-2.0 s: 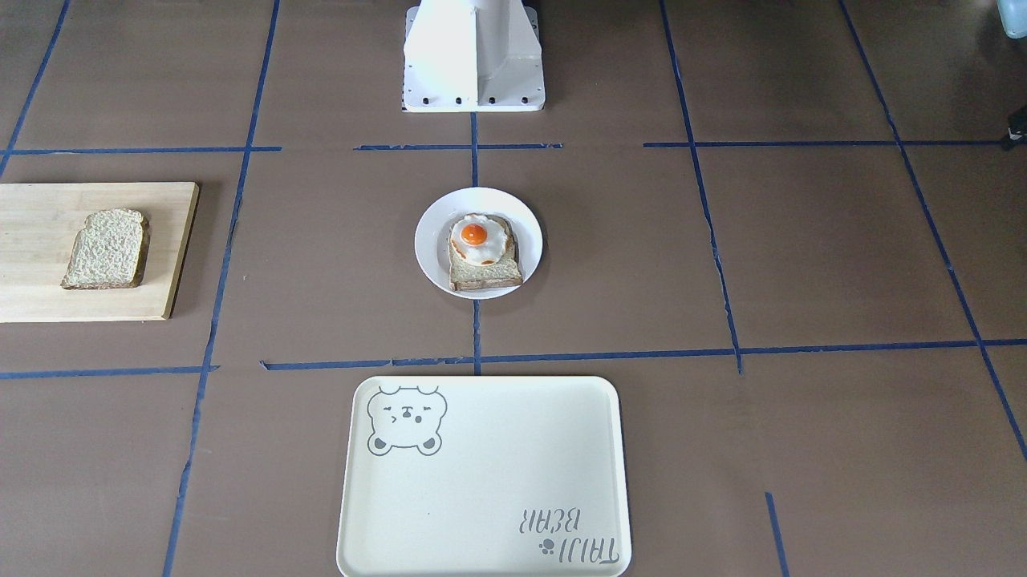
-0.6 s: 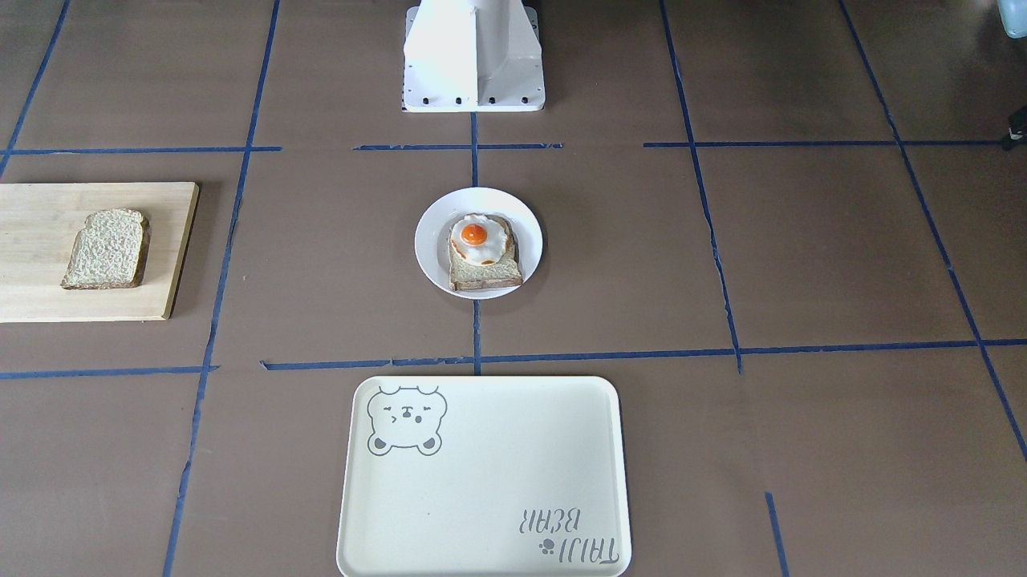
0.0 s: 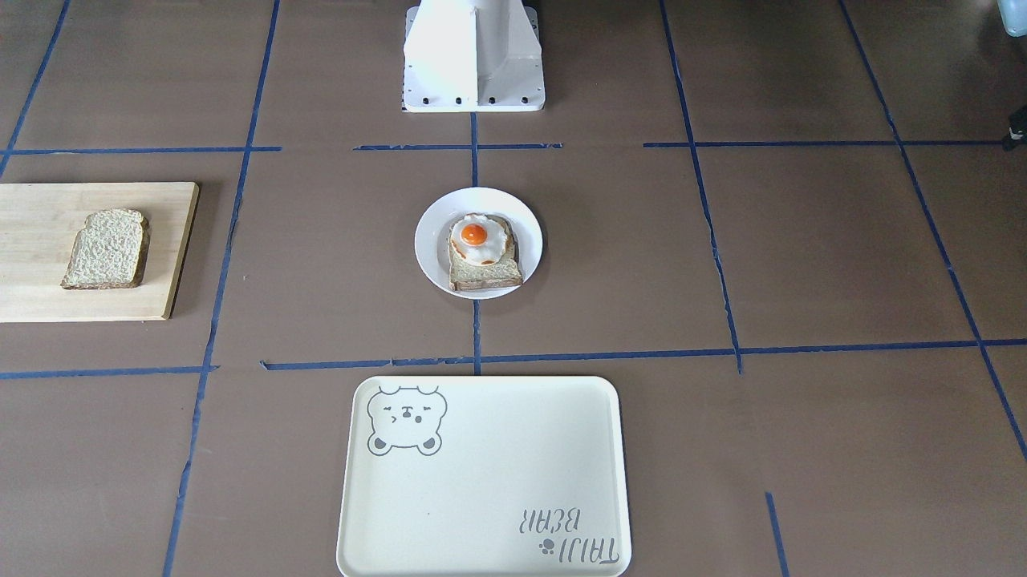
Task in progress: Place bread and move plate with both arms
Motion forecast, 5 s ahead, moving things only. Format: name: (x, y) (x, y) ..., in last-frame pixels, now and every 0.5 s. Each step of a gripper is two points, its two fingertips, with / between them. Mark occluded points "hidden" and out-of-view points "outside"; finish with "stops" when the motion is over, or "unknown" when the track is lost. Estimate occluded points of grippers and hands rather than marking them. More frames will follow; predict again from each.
plain bread slice: (108, 248) (108, 248) (108, 248) (108, 248) (108, 248) (111, 251) (121, 253) (151, 251) (181, 249) (236, 246) (334, 239)
robot's right gripper: outside outside (33, 208)/outside (86, 224)/(51, 227) (108, 226)/(77, 228) (109, 229)/(87, 230) (110, 233)/(99, 234) (111, 230)/(109, 230) (136, 209)/(134, 210) (221, 217)/(220, 217) (364, 208)/(363, 208)

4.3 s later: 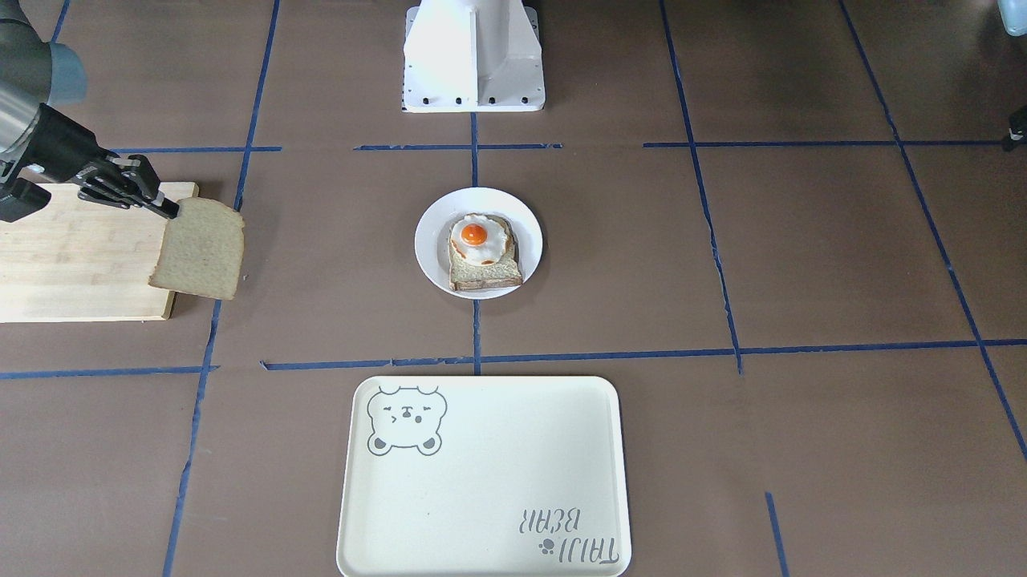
plain bread slice: (199, 248) (297, 242) (394, 235) (480, 230) (485, 233) stops
robot's right gripper: (181, 214)/(180, 215) (301, 212)/(301, 213) (426, 194)/(425, 194) (458, 195)/(457, 196) (471, 195)/(470, 196) (470, 203)/(469, 204) (466, 204)/(465, 205) (463, 208)/(463, 208) (469, 208)/(456, 216) (424, 234)/(376, 251) (257, 285)/(197, 303)

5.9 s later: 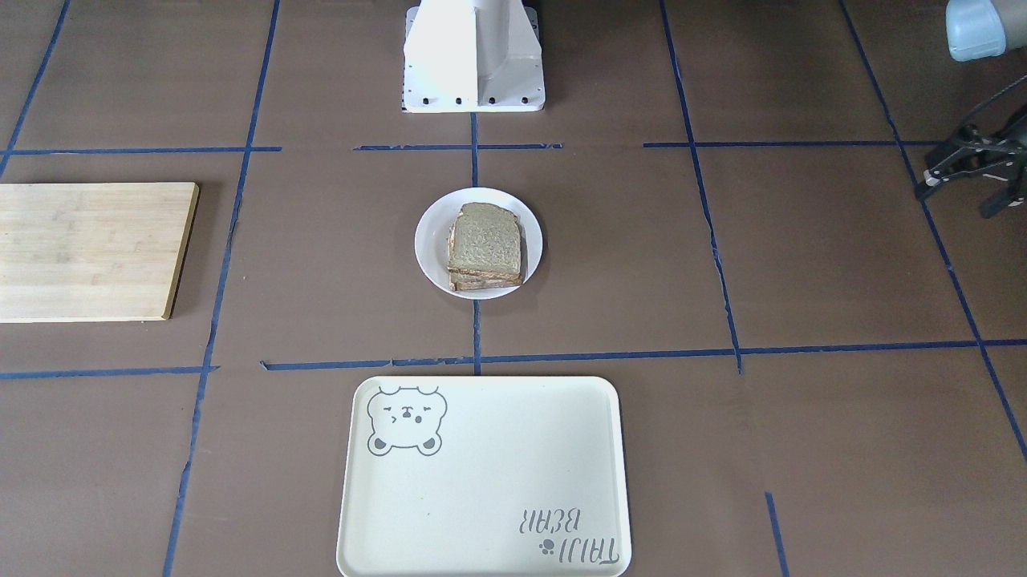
plain bread slice: (485, 240) (485, 240) (485, 240) (485, 240) (485, 240) (484, 241) (482, 241) (476, 239) (470, 236) (482, 303) (495, 373)
round white plate: (478, 242) (478, 242) (478, 242) (478, 242) (478, 242) (477, 243) (475, 243) (470, 240) (464, 237) (472, 303) (481, 373)
bread slice with fried egg: (483, 253) (483, 253) (483, 253) (483, 253) (483, 253) (482, 254) (480, 254) (475, 252) (470, 250) (482, 318) (494, 389)
robot's left gripper: (983, 212)/(923, 197) (802, 224)/(753, 210) (653, 229)/(614, 216) (565, 227)/(534, 212) (537, 223)/(512, 211) (530, 229)/(518, 224) (523, 233)/(515, 230) (517, 235)/(512, 234) (508, 226)/(507, 225) (512, 248)/(511, 247) (525, 339)/(524, 339)

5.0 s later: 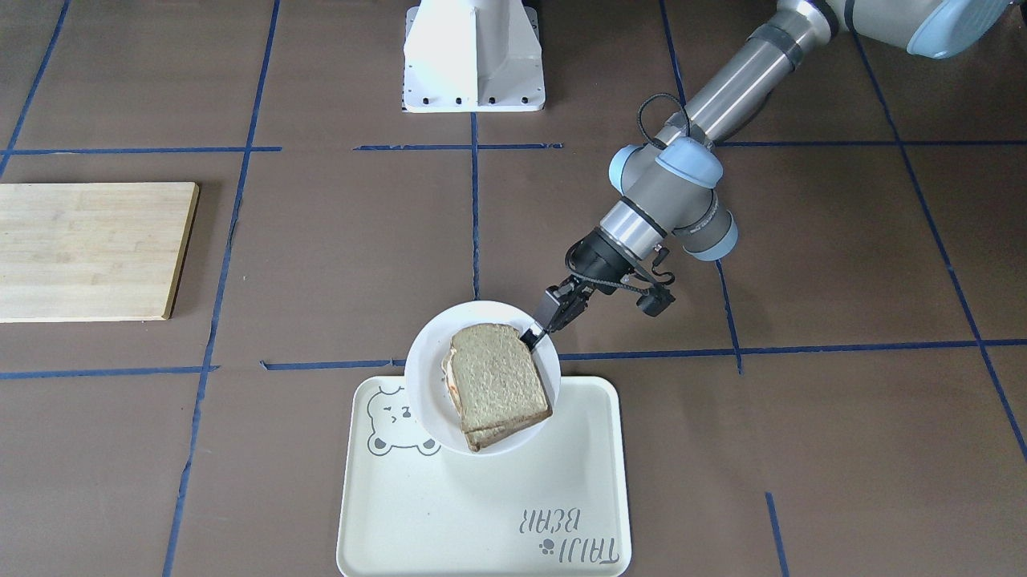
plain bread slice: (496, 377) (494, 406) (491, 436) (489, 462) stops
round white plate: (481, 377) (481, 406) (481, 435) (481, 460) stops
bread slice with fried egg: (494, 393) (493, 421) (491, 450) (489, 474) stops
robot's left gripper: (526, 345)/(525, 345) (520, 406)/(518, 406) (526, 420)/(521, 422) (574, 420)/(547, 437) (650, 384)/(607, 397) (802, 322)/(735, 316) outside/(962, 264) outside outside outside outside

